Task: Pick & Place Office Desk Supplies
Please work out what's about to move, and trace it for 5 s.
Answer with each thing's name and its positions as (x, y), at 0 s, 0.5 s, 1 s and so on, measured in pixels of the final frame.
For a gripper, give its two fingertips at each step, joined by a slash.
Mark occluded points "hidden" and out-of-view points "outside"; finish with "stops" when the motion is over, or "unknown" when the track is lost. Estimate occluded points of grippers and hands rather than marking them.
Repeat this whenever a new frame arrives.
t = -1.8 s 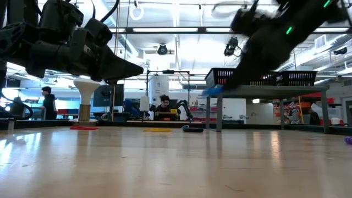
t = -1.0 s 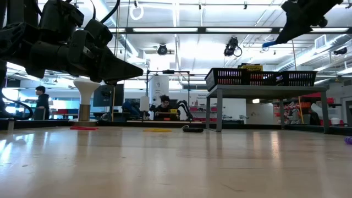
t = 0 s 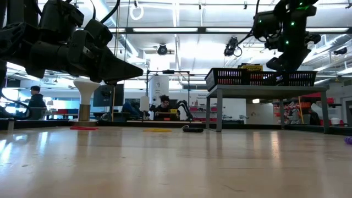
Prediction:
purple coiled cord: (349, 141) (349, 141) (349, 141) (349, 141) (349, 141) (349, 141) (349, 141) (339, 139) (316, 133) (307, 134) (306, 136)
robot's right gripper: (289, 74)/(295, 69) (294, 74)/(304, 66) (294, 61)/(294, 61) (275, 45)/(275, 45) (312, 75)/(311, 75) (340, 108)/(333, 106) outside/(348, 130) outside/(347, 144) (309, 124)/(309, 123) (310, 119)/(302, 114) (324, 137)/(311, 133)

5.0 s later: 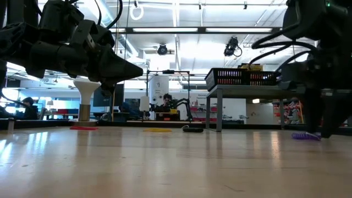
purple coiled cord: (306, 136) (310, 136) (290, 91) (279, 41) (284, 50) (285, 65) hidden hidden hidden hidden hidden
robot's left gripper: (142, 73)/(142, 71) (142, 73)/(142, 71) (142, 73)/(142, 71) (142, 72)/(142, 71) (142, 71)/(142, 70) (142, 71)/(142, 70) (143, 71)/(142, 70) (143, 71)/(142, 70) (143, 71)/(142, 70) (129, 69)/(129, 69) (111, 43)/(111, 43)
robot's right gripper: (324, 137)/(311, 133) (325, 142)/(314, 138) (297, 86)/(295, 86) (280, 35)/(281, 35) (286, 44)/(287, 44) (282, 58)/(282, 58) (280, 66)/(284, 64) (282, 50)/(282, 50) (308, 34)/(308, 34) (297, 27)/(297, 27) (226, 82)/(226, 82)

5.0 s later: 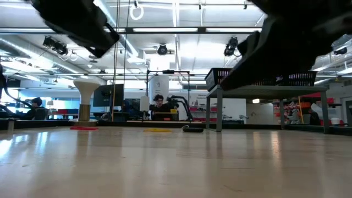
Crayola crayon box: hidden hidden hidden hidden hidden hidden (165, 134) (165, 134) (166, 135) (163, 131) (165, 117)
robot's left gripper: (111, 43)/(111, 43) outside outside outside outside (136, 90)/(136, 90) (188, 103)/(189, 103) (164, 119)/(164, 113) (163, 129)/(160, 123) (159, 123)/(159, 122) (163, 93)/(163, 93)
robot's right gripper: (226, 82)/(226, 82) (222, 84)/(222, 84) (226, 79)/(226, 79) (225, 78)/(225, 78) (225, 78)/(225, 78) (234, 78)/(234, 78) (237, 82)/(237, 82) (238, 85)/(238, 85) (238, 85)/(238, 85) (244, 89)/(244, 89) (239, 99)/(238, 99)

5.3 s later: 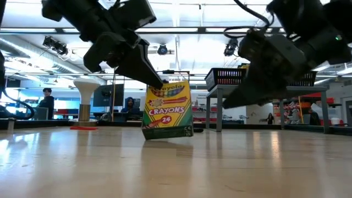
Crayola crayon box: (168, 111) (167, 109) (168, 108) (181, 96) (224, 90) (259, 105) (261, 109) stops
robot's left gripper: (161, 85)/(161, 85) (159, 80)/(159, 81) (161, 79)/(160, 80) (161, 66)/(159, 67) (161, 51)/(156, 48) (172, 53)/(167, 47) (179, 72)/(176, 67) (179, 70)/(175, 65) (171, 80)/(171, 78) (162, 90)/(163, 90) (161, 96)/(161, 96)
robot's right gripper: (225, 105)/(225, 106) (194, 67)/(196, 84) (174, 79)/(178, 92) (175, 77)/(176, 83) (229, 66)/(227, 69) (260, 89)/(258, 90) (263, 99)/(261, 100) (254, 83)/(253, 89) (236, 65)/(239, 67) (247, 67)/(247, 69) (256, 77)/(253, 81)

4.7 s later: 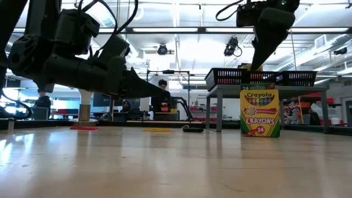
Crayola crayon box: (260, 111) (260, 111) (261, 83) (261, 55) (262, 28) (257, 52) (257, 66) (256, 71) stops
robot's left gripper: (162, 92)/(162, 92) (161, 98)/(161, 98) (163, 101)/(164, 101) (164, 100)/(164, 100) (164, 100)/(164, 100) (163, 103)/(163, 103) (163, 103)/(163, 103) (163, 103)/(163, 102) (162, 103)/(163, 103) (167, 98)/(167, 98) (173, 90)/(174, 90)
robot's right gripper: (253, 68)/(252, 71) (253, 92)/(250, 92) (256, 98)/(255, 98) (258, 56)/(256, 58) (263, 17)/(261, 18) (258, 44)/(257, 43) (256, 58)/(254, 57) (254, 62)/(252, 61) (255, 61)/(252, 58) (254, 40)/(254, 39) (240, 36)/(240, 36)

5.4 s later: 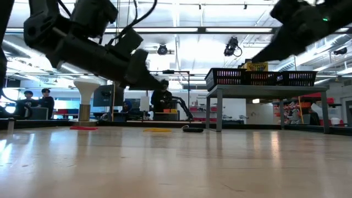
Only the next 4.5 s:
yellow coiled cord: (158, 130) (158, 130) (160, 130) (162, 129) (170, 122) (181, 118) (181, 115) (182, 112) (190, 93) (207, 53)
robot's left gripper: (165, 87)/(166, 87) (148, 117)/(154, 118) (148, 124)/(154, 125) (155, 132)/(156, 133) (164, 115)/(164, 115) (171, 112)/(171, 112) (173, 109)/(173, 109) (177, 100)/(177, 101) (162, 80)/(163, 82) (137, 79)/(135, 77)
robot's right gripper: (250, 59)/(250, 59) (270, 63)/(270, 63) (273, 68)/(273, 68) (273, 68)/(273, 68) (270, 79)/(268, 81) (217, 101)/(218, 100) (189, 108)/(191, 109) (188, 108)/(189, 109) (191, 103)/(191, 103) (212, 37)/(212, 37)

